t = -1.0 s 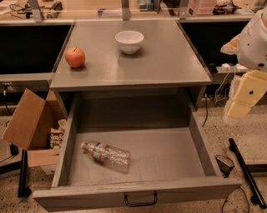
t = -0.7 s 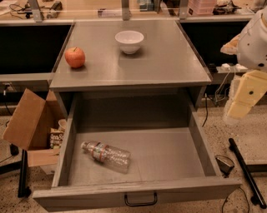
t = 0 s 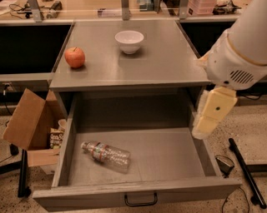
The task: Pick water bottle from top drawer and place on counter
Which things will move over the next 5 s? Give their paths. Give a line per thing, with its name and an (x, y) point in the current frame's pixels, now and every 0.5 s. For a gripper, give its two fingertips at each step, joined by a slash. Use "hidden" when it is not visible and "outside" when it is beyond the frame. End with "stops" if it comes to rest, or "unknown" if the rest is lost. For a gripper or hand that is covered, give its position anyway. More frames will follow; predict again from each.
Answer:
clear plastic water bottle: (107, 155) (107, 155) (107, 155) (107, 155) (107, 155) (107, 155) (107, 155) (107, 155) (106, 156) (115, 146) (126, 134)
robot gripper with yellow fingers: (199, 135)/(198, 62) (174, 155)/(174, 88) (156, 163)/(159, 100) (129, 172)/(135, 120) (116, 172)/(124, 129) (112, 172)/(120, 132) (109, 173)/(116, 136) (106, 172)/(113, 142) (108, 168)/(113, 150) (117, 158)/(123, 141) (127, 147)/(132, 131)

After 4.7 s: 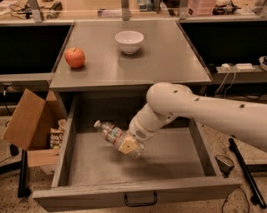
clear plastic water bottle: (120, 139) (128, 132) (136, 119) (143, 92) (150, 68) (154, 52) (146, 53) (136, 55) (131, 57) (129, 59) (127, 61)
robot gripper with yellow fingers: (121, 151)/(127, 136) (130, 145)/(135, 128) (137, 132)/(142, 116) (143, 106)/(148, 90) (150, 82)/(155, 66) (154, 67)/(158, 51) (146, 68)/(151, 52) (138, 69)/(143, 53) (133, 70)/(139, 54) (131, 71)/(136, 55) (130, 72)/(135, 55)

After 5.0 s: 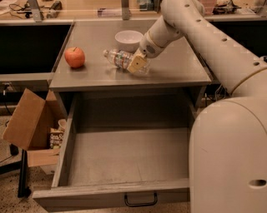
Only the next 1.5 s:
robot gripper with yellow fingers: (130, 72)/(135, 55) (131, 71)/(137, 50) (133, 70)/(139, 45) (134, 69)/(141, 41)

